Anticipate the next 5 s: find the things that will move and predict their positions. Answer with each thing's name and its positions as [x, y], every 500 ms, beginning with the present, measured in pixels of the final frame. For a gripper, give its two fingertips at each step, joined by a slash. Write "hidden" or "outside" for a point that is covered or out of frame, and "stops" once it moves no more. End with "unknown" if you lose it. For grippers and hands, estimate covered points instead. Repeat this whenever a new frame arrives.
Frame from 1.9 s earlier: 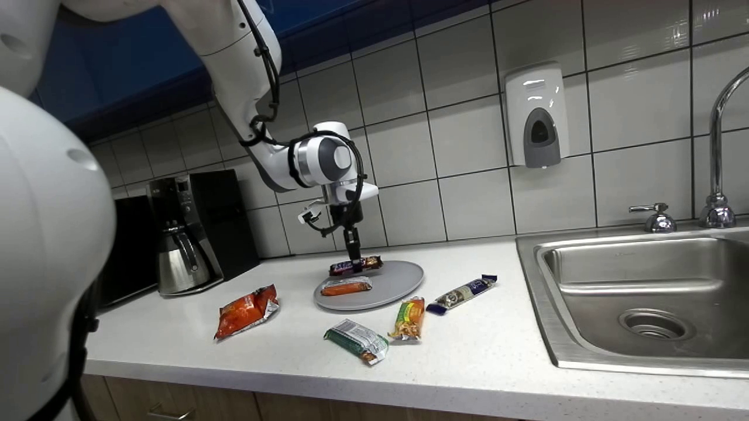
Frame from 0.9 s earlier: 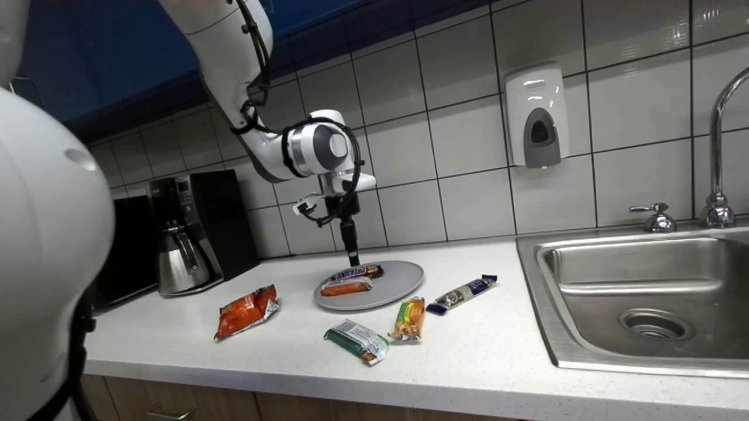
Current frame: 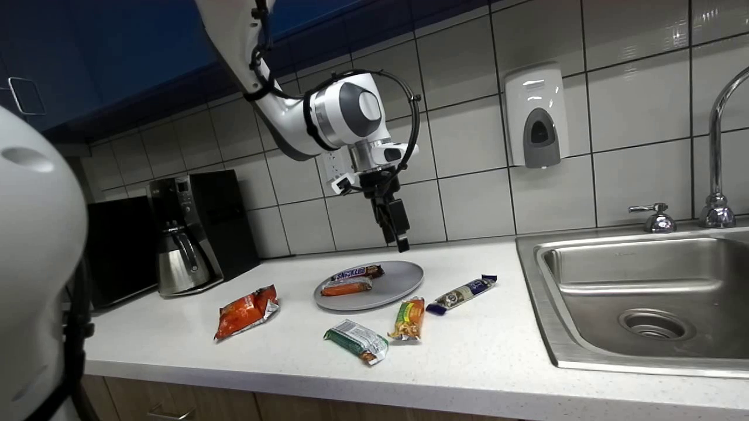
blue and silver snack bar: [461, 295] [461, 295] [461, 295] [461, 295] [461, 295] [461, 295] [461, 295] [461, 295] [461, 295] [462, 293] [454, 278]
gripper: [406, 250]/[390, 243] [430, 261]/[411, 253] [455, 269]/[428, 260] [468, 279]/[439, 269] [481, 298]/[452, 286] [483, 292]/[455, 281] [482, 293]/[454, 281] [481, 294]/[454, 282] [479, 297]/[457, 287] [472, 296]/[462, 291] [465, 284]/[455, 280]

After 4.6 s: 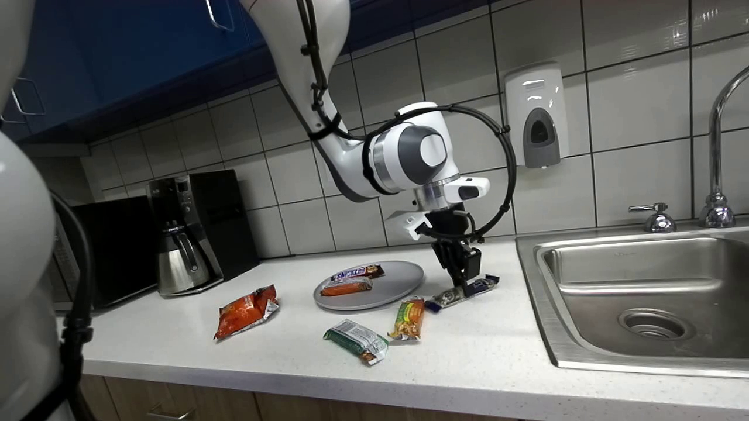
blue and silver snack bar: [462, 292] [452, 275] [429, 255] [411, 255] [396, 264] [384, 275] stops
gripper: [470, 295]/[461, 291] [462, 277]/[452, 274] [439, 254]/[428, 253] [419, 253]/[408, 252] [406, 263]/[395, 262] [392, 271]/[381, 271] [396, 272]/[376, 271] [397, 263]/[365, 258] stops

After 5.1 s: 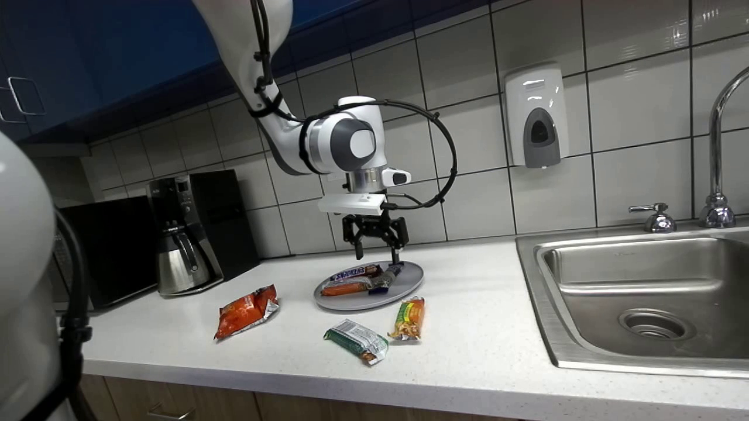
orange and yellow granola bar packet: [408, 319] [408, 319] [408, 319] [408, 319] [408, 319] [408, 319] [408, 319] [410, 319] [412, 315] [411, 300] [411, 285]
gripper: [395, 262]/[361, 259] [402, 261]/[365, 261] [413, 267]/[373, 268] [416, 278]/[373, 280] [429, 289]/[382, 292] [436, 298]/[387, 301] [439, 305]/[391, 308] [441, 314]/[393, 316] [431, 317]/[405, 318] [430, 313]/[409, 314] [426, 285]/[406, 287]

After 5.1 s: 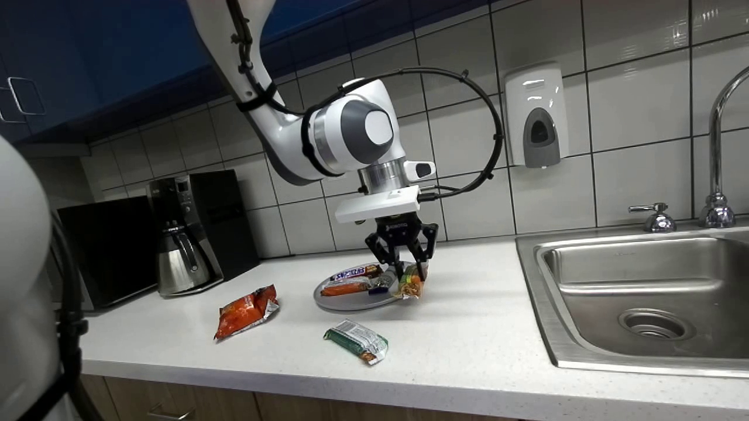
gripper: [423, 279]/[404, 282] [416, 264]/[398, 267] [416, 266]/[399, 267] [411, 276]/[395, 277] [419, 269]/[390, 271] [413, 254]/[378, 257] [396, 250]/[359, 254] [384, 259]/[342, 265] [372, 271]/[326, 277] [355, 284]/[304, 291] [355, 285]/[304, 292]

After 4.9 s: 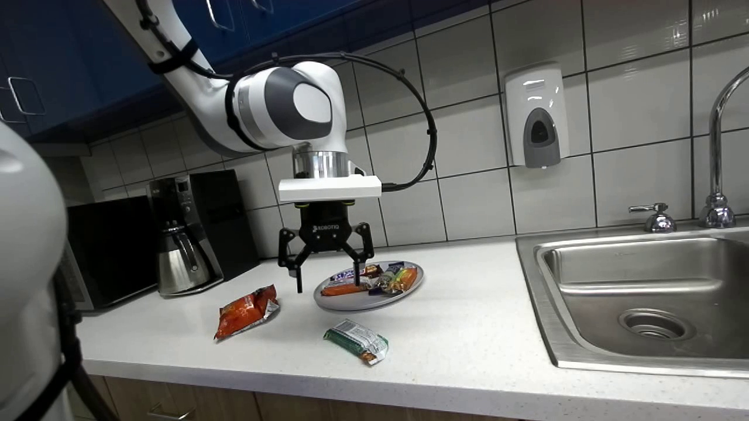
green and white snack packet: [357, 341] [357, 341] [357, 341] [357, 341] [357, 341] [357, 341] [357, 341] [357, 341] [356, 342] [354, 339] [353, 320]
gripper: [355, 285]/[304, 292] [356, 287]/[304, 294] [360, 297]/[308, 308] [366, 300]/[318, 317] [368, 307]/[322, 326] [369, 321]/[321, 341] [370, 324]/[322, 344] [373, 324]/[326, 344] [365, 334]/[339, 345] [363, 332]/[343, 341] [361, 312]/[343, 322]

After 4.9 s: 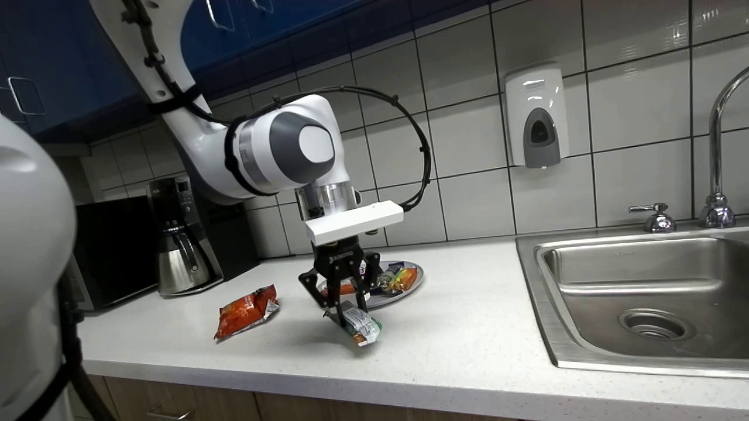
green and white snack packet: [353, 323] [353, 304] [353, 295] stops
gripper: [362, 315]/[343, 324] [360, 296]/[343, 305] [362, 288]/[348, 296] [362, 288]/[349, 296] [359, 293]/[347, 301] [358, 288]/[342, 299] [362, 273]/[336, 290] [366, 266]/[334, 281] [369, 261]/[329, 276] [364, 261]/[317, 273] [351, 259]/[298, 268]

